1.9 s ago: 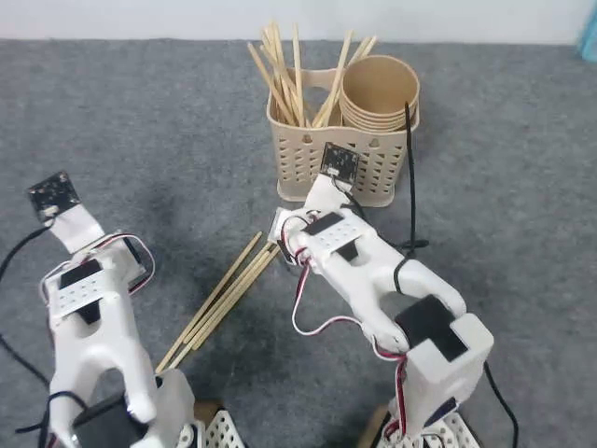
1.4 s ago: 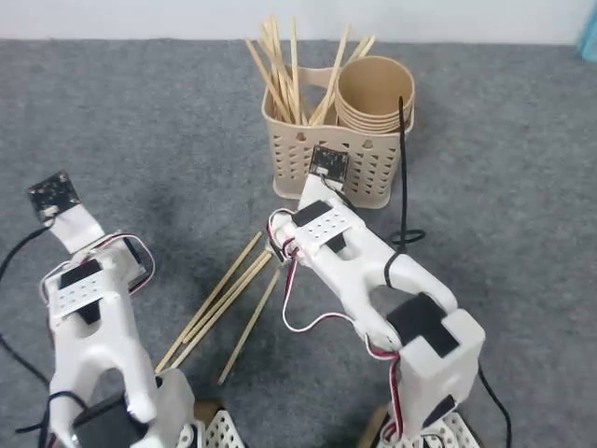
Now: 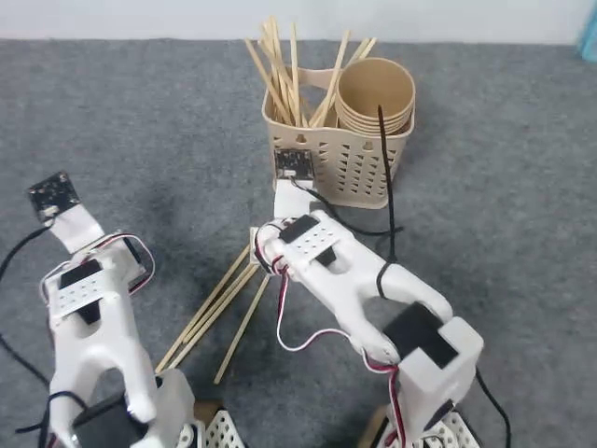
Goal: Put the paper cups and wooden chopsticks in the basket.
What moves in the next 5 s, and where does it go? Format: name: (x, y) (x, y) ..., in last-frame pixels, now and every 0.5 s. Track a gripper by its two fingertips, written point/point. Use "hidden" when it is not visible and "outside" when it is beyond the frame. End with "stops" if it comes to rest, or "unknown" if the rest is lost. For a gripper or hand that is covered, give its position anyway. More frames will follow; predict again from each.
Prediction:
wooden chopstick: (253, 311) (259, 327) (300, 322) (396, 275) (413, 206) (415, 160) (405, 91) (365, 23) (323, 73) (323, 122) (329, 127)
left gripper: (121, 275)/(131, 273) (121, 275)/(131, 273) (121, 275)/(131, 273) (121, 275)/(131, 273) (126, 272)/(135, 270) (139, 272)/(148, 271) (149, 279)/(158, 279) stops
right gripper: (266, 256)/(285, 261) (277, 261)/(285, 263) (313, 252)/(321, 253) (418, 222)/(425, 224) (440, 164)/(450, 168) (448, 126)/(459, 132) (444, 66)/(456, 70) (406, 0)/(417, 1) (331, 17)/(345, 19) (294, 88)/(325, 85) (337, 99)/(365, 91)

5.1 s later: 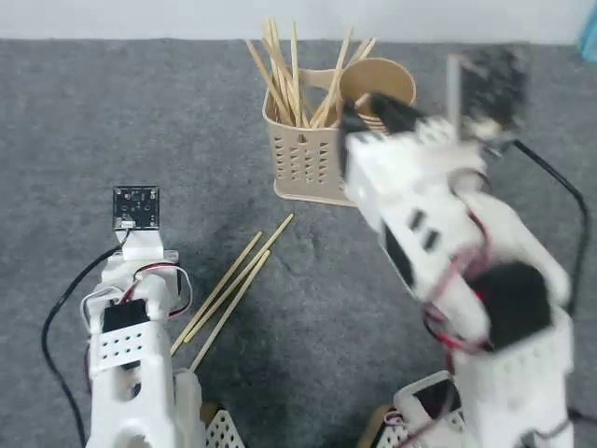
wooden chopstick: (209, 301) (209, 301) (209, 301) (209, 301) (206, 300) hidden hidden hidden (116, 94) (158, 96) (211, 98)
left gripper: (152, 280)/(161, 280) (162, 254)/(188, 256) (195, 253)/(217, 259) (227, 253)/(245, 263) (235, 253)/(241, 257) (205, 222)/(211, 225) (170, 206)/(176, 209) (133, 165)/(140, 166) (93, 87)/(103, 83) (136, 69)/(149, 67) (200, 68)/(217, 67)
right gripper: (346, 101)/(373, 92) (409, 238)/(418, 235) (413, 257)/(422, 254) (418, 275)/(425, 273) (420, 270)/(427, 268) stops

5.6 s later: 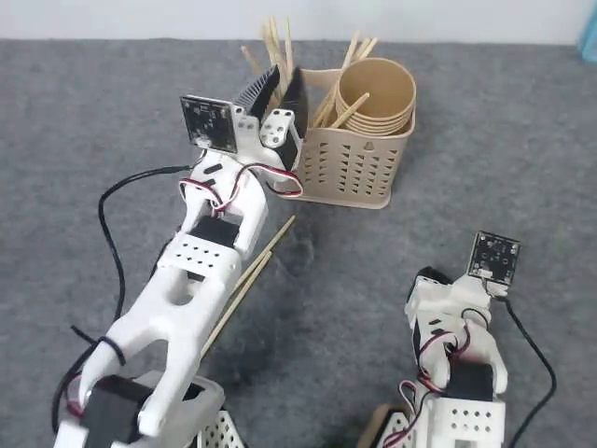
wooden chopstick: (241, 279) (241, 279) (241, 279) (241, 279) (241, 279) (229, 269) (206, 265) (205, 240) (217, 250) stops
wooden chopstick: (227, 316) (227, 316) (227, 316) (227, 316) (227, 316) (219, 315) (204, 309) stops
left gripper: (276, 65)/(298, 67) (238, 138)/(262, 140) (200, 211)/(227, 212) (211, 268)/(235, 273) (222, 273)/(245, 280) (219, 260)/(236, 265) (203, 255)/(214, 258) (203, 227)/(220, 231) (209, 205)/(250, 211) (215, 192)/(243, 197) (228, 195)/(241, 198)

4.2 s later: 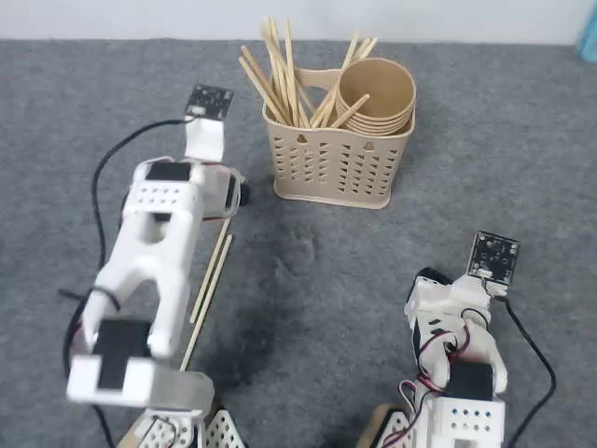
wooden chopstick: (217, 250) (217, 250) (217, 250) (194, 213) (182, 152) (234, 61) (277, 52) (280, 90) (277, 105) stops
left gripper: (211, 189)/(246, 194) (218, 194)/(242, 199) (234, 196)/(241, 198) (202, 159)/(209, 161) (176, 104)/(183, 103) (195, 30)/(204, 30) (246, 4)/(255, 3) (264, 27)/(289, 26) (202, 80)/(234, 80) (173, 137)/(198, 137) (190, 187)/(207, 187)

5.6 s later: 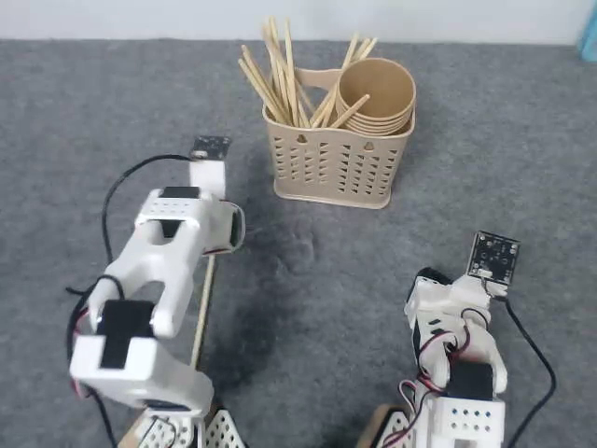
wooden chopstick: (204, 302) (173, 263) (178, 84) (249, 61) (277, 67) (272, 84) (270, 91) stops
left gripper: (211, 247)/(217, 248) (166, 186)/(173, 186) (126, 25)/(136, 21) (219, 7)/(229, 6) (250, 10)/(259, 10) (219, 36)/(227, 35) (203, 85)/(211, 84) (197, 151)/(204, 150) (191, 217)/(198, 216) (187, 244)/(195, 244) (184, 262)/(192, 262)
right gripper: (420, 270)/(427, 268) (420, 270)/(427, 268) (420, 270)/(427, 268) (420, 270)/(427, 268) (420, 270)/(427, 268) (420, 270)/(427, 268) (417, 274)/(424, 271) (411, 280)/(419, 277) (406, 286)/(413, 283) (405, 293)/(412, 291) (404, 300)/(412, 298)

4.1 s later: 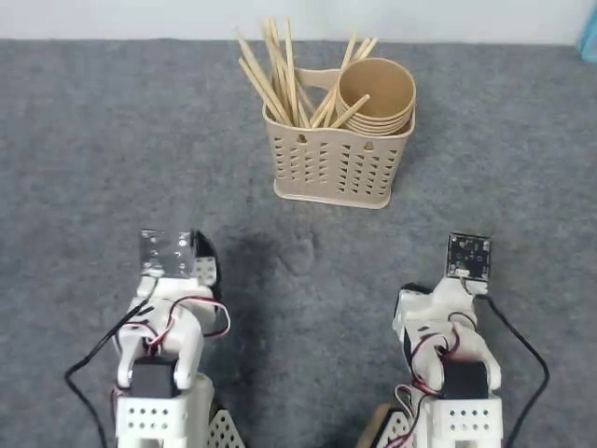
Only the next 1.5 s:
left gripper: (189, 231)/(197, 230) (187, 248)/(194, 247) (184, 265)/(191, 265) (181, 283)/(188, 283)
right gripper: (405, 287)/(412, 285) (405, 295)/(412, 292) (404, 302)/(412, 300) (404, 309)/(411, 307)

